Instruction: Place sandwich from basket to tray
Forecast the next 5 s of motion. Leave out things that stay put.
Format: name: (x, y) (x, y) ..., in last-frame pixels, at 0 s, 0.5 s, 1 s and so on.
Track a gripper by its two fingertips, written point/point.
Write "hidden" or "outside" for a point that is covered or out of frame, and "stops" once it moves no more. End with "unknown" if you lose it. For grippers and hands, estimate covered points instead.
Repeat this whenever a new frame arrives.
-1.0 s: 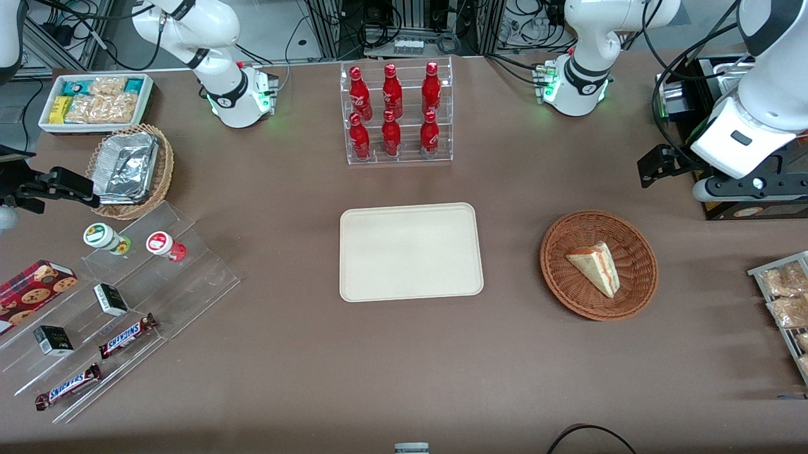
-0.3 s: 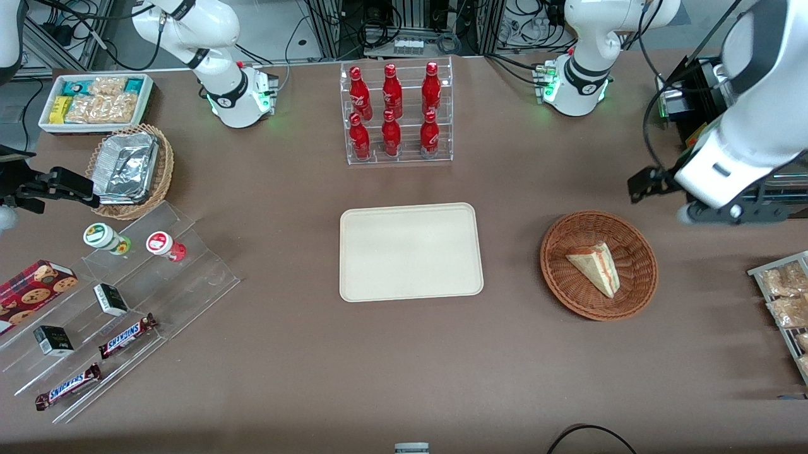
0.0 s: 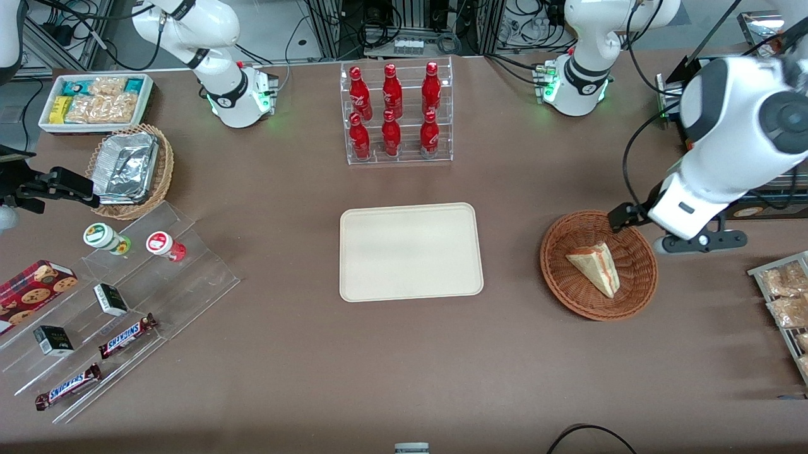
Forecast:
triangular sandwich: (597, 267) (597, 267) (597, 267) (597, 267) (597, 267) (597, 267) (576, 260) (549, 251) (520, 242) (463, 246) (423, 248)
gripper: (615, 229)/(660, 225) (602, 246)/(639, 235) (598, 251)/(630, 236) (589, 257)/(619, 242) (585, 260)/(615, 245) (585, 260)/(608, 247) (596, 258)/(603, 253) (595, 235)/(601, 233) (519, 222)/(525, 221) (453, 226)/(459, 226) (419, 231)/(424, 231)

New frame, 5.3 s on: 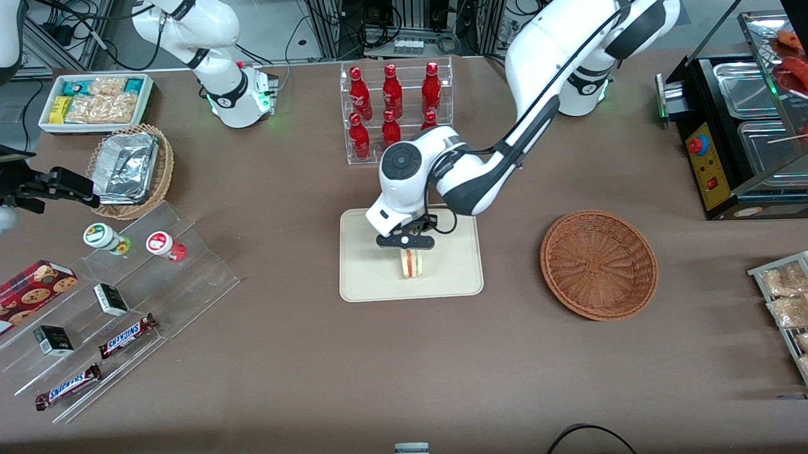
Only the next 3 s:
gripper: (408, 233)/(414, 233) (401, 231)/(414, 232) (392, 233)/(425, 234) (434, 238)/(475, 230) (514, 230)/(559, 216) (588, 217)/(637, 205) (636, 198)/(687, 192)

